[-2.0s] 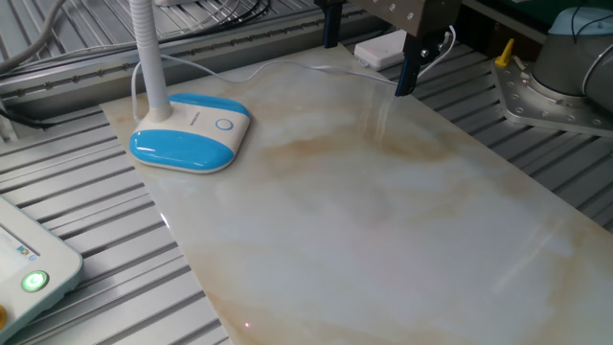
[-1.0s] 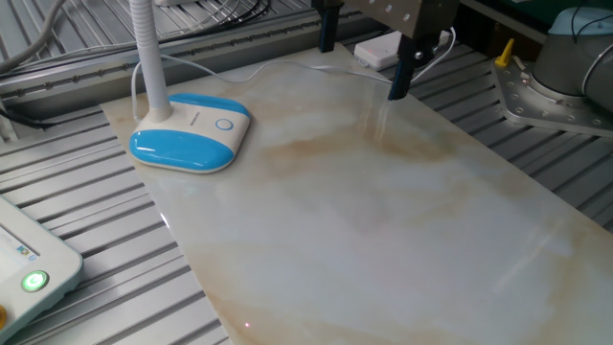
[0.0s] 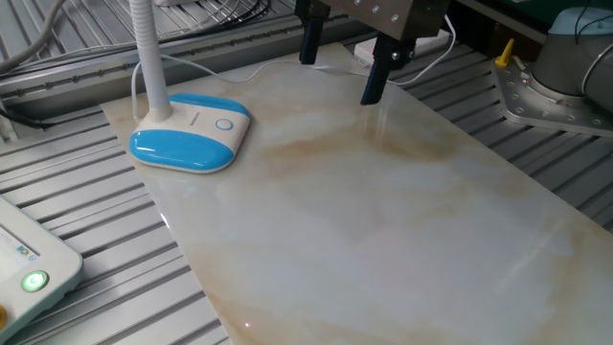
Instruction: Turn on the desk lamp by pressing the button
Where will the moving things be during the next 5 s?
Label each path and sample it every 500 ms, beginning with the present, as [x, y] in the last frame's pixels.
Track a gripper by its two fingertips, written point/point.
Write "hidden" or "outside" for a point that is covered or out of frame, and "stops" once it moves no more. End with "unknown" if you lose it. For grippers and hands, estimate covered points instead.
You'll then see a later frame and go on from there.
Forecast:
gripper: [370, 96]/[310, 60] [372, 96]/[335, 61] [369, 88]/[359, 52] [342, 74]/[333, 40] [314, 69]/[298, 31] [312, 71]/[291, 33] [336, 71]/[303, 33] [345, 82]/[299, 36] [347, 78]/[305, 42] [336, 69]/[294, 29] [333, 67]/[295, 25]

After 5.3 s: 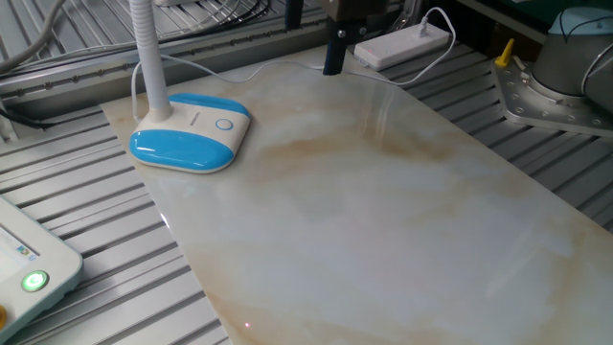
gripper: [334, 66]/[296, 24] [324, 72]/[292, 27] [288, 100]/[262, 55] [264, 125]/[245, 81] [258, 139]/[241, 96] [256, 138]/[238, 95] [256, 131]/[239, 86] [259, 129]/[242, 85] [254, 135]/[236, 91] [246, 141]/[229, 97] [245, 153]/[228, 110]

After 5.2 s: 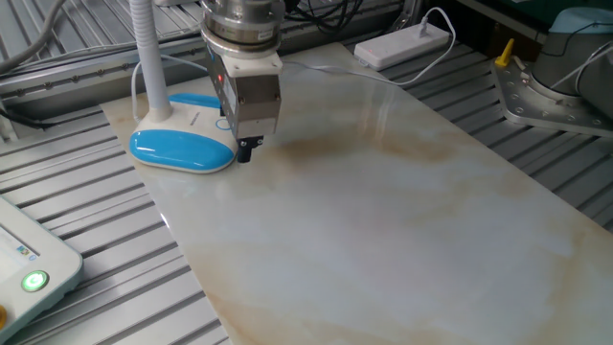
gripper: [244, 155]/[227, 112] [242, 162]/[225, 120] [237, 160]/[222, 118] [241, 161]/[225, 120] [244, 162]/[227, 123] [244, 163]/[227, 124] [245, 168]/[229, 126] [254, 154]/[237, 108] [265, 145]/[248, 100] [273, 151]/[247, 109] [296, 157]/[254, 119]

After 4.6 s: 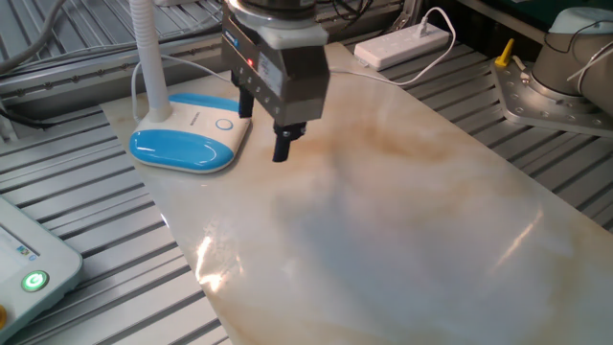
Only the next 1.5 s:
gripper: [281, 155]/[247, 115] [301, 157]/[258, 119] [310, 160]/[263, 122] [308, 163]/[259, 125]

